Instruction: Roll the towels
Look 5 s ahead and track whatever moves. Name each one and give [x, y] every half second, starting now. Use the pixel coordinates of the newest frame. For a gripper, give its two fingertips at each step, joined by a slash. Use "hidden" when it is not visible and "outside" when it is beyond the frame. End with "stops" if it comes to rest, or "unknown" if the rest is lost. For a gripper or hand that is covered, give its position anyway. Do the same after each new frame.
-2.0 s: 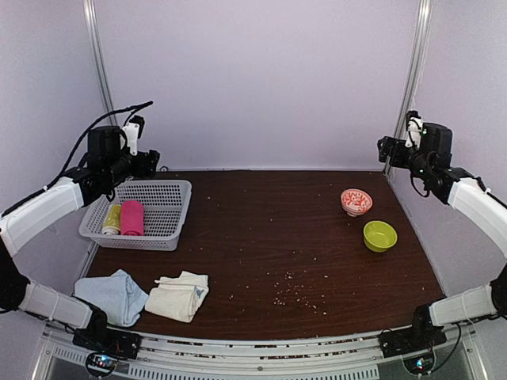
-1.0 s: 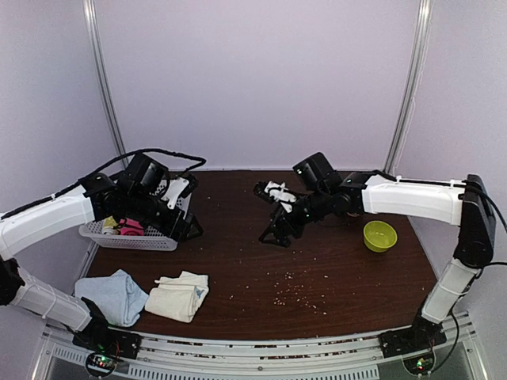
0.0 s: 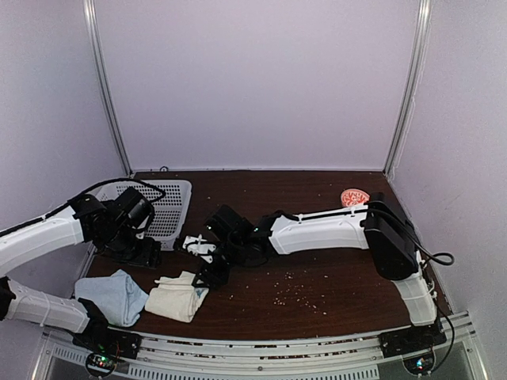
cream towel with blue dog motif: [178, 296] [178, 296] [189, 279] [230, 237] [270, 245] [274, 245] [274, 245] [274, 245] [276, 241] [279, 235] [279, 235]
robot's left gripper: [136, 259]/[160, 262] [141, 260]/[161, 262] [138, 250]/[158, 252] [163, 235]/[178, 237] [194, 241]/[200, 243] [204, 249]/[217, 250] [209, 256]/[218, 256] [219, 245]/[219, 245] [213, 240]/[220, 241] [213, 252]/[220, 253] [215, 255]/[221, 255]
robot's right gripper: [194, 286]/[199, 268] [196, 281]/[197, 278] [196, 240]/[196, 239] [268, 169]/[268, 169] [327, 231]/[332, 219] [330, 224]/[341, 217] [333, 238]/[345, 232] [329, 236]/[336, 233] [327, 218]/[327, 218] [326, 203]/[327, 203] [326, 203]/[326, 203]

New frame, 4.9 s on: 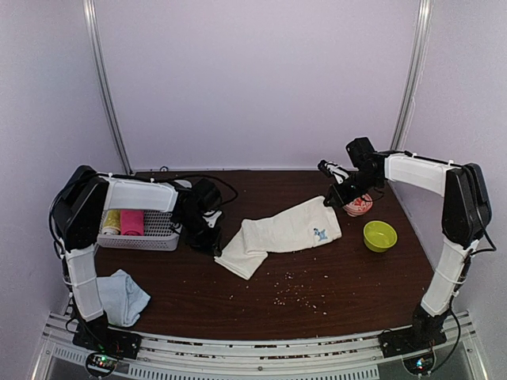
cream towel with blue dog motif: [279, 235] [280, 236] [280, 232] [281, 228] [283, 228] [283, 228] [283, 228] [283, 228] [280, 169] [261, 212] [258, 236]
robot's left gripper: [215, 254]/[221, 255] [212, 259]/[218, 259] [219, 251]/[219, 251] [217, 199]/[219, 200] [218, 241]/[229, 244] [219, 247]/[230, 249] [226, 243]/[230, 244] [228, 246]/[229, 246] [219, 166]/[219, 166] [201, 219]/[204, 221] [208, 213]/[214, 218]
robot's right gripper: [326, 203]/[326, 203] [325, 205]/[325, 205] [324, 207]/[325, 207] [328, 163]/[329, 163] [329, 187]/[330, 187] [329, 188]/[330, 188] [329, 190]/[330, 190] [329, 191]/[330, 191] [339, 130]/[340, 130] [359, 212]/[364, 201] [352, 206]/[357, 198]

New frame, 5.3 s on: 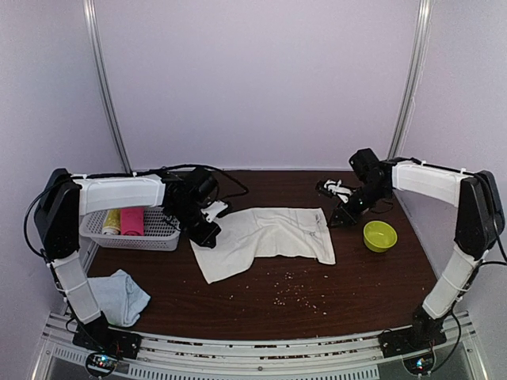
cream towel with blue dog motif: [260, 237] [260, 237] [260, 237] [260, 238] [264, 249] [271, 268] [271, 268] [271, 267] [273, 267] stops
robot's left gripper: [214, 245]/[214, 246] [210, 265]/[210, 266] [205, 277]/[205, 277] [216, 270]/[216, 270] [207, 288]/[207, 288] [195, 298]/[195, 298] [205, 246]/[208, 248] [209, 249]/[209, 249] [215, 238]/[215, 238] [222, 238]/[223, 239] [206, 289]/[206, 289]
robot's right gripper: [329, 227]/[333, 220] [332, 256]/[336, 249] [337, 260]/[340, 252] [328, 250]/[331, 243] [338, 268]/[341, 261] [358, 277]/[360, 268] [335, 232]/[339, 226] [327, 229]/[332, 224] [336, 236]/[341, 231] [340, 230]/[347, 223] [363, 282]/[365, 275]

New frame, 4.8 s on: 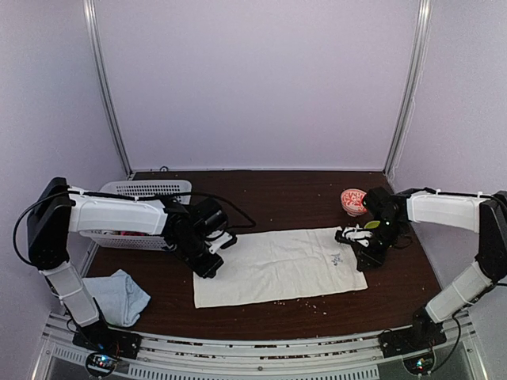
cream towel with blue dog motif: [276, 266] [276, 266] [277, 271] [275, 275] [272, 279] [271, 281] [271, 281] [272, 280] [273, 279] stops
robot's left gripper: [213, 275]/[214, 275] [204, 293]/[204, 293] [203, 295]/[203, 296] [191, 300]/[191, 300] [185, 243]/[202, 250] [187, 237]/[204, 242] [185, 250]/[202, 255] [188, 247]/[205, 252] [191, 241]/[209, 245] stops
robot's right gripper: [358, 269]/[361, 263] [364, 285]/[366, 278] [365, 295]/[365, 288] [367, 293]/[366, 282] [345, 252]/[350, 243] [335, 242]/[343, 233] [335, 243]/[343, 235] [337, 243]/[344, 237] [339, 240]/[347, 234] stops

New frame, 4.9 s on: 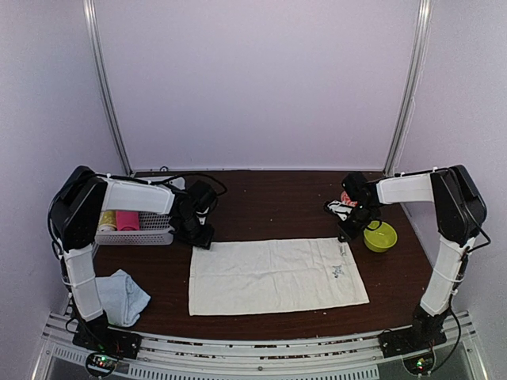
cream towel with blue dog motif: [276, 276] [276, 276] [277, 275] [279, 271] [280, 260] [278, 251] [280, 258] [280, 258] [279, 257] [279, 257] [279, 263]
robot's left gripper: [191, 242]/[209, 246] [193, 242]/[206, 245] [192, 242]/[206, 244] [202, 241]/[203, 241] [206, 221]/[206, 221] [199, 220]/[199, 220] [201, 235]/[201, 235] [199, 232]/[199, 232] [199, 213]/[199, 213] [200, 225]/[200, 226] [199, 245]/[199, 245]
robot's right gripper: [341, 240]/[344, 237] [342, 238]/[343, 237] [342, 238]/[343, 237] [345, 236]/[346, 235] [345, 217]/[346, 216] [350, 214]/[351, 214] [351, 225]/[351, 224] [352, 224]/[353, 223] [349, 215]/[349, 214] [349, 221]/[350, 220] [354, 239]/[354, 238]

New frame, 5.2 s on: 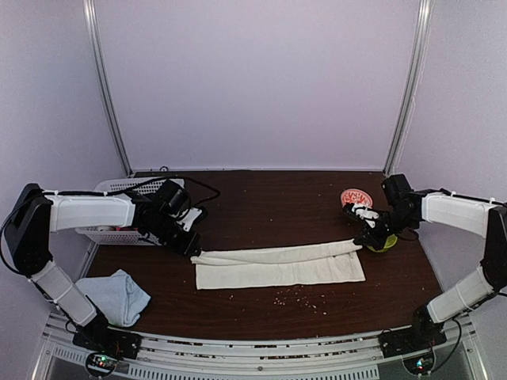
cream towel with blue dog motif: [280, 266] [279, 269] [279, 272] [279, 277] [279, 281] [278, 282] [277, 282] [277, 282] [277, 276] [277, 263] [276, 260]
robot's left gripper: [199, 253]/[199, 253] [198, 257]/[199, 257] [198, 256]/[198, 256] [197, 259]/[197, 259] [198, 265]/[198, 265] [194, 270]/[198, 272] [201, 247]/[207, 249] [204, 249]/[212, 252] [205, 259]/[213, 262] [210, 232]/[219, 236] [190, 250]/[202, 255]
robot's right gripper: [355, 242]/[355, 241] [355, 252]/[356, 251] [357, 257]/[358, 256] [359, 266]/[359, 265] [358, 283]/[358, 281] [362, 299]/[359, 291] [357, 279]/[356, 273] [356, 275]/[357, 267] [356, 277]/[358, 269] [343, 244]/[346, 237] [357, 264]/[360, 254]

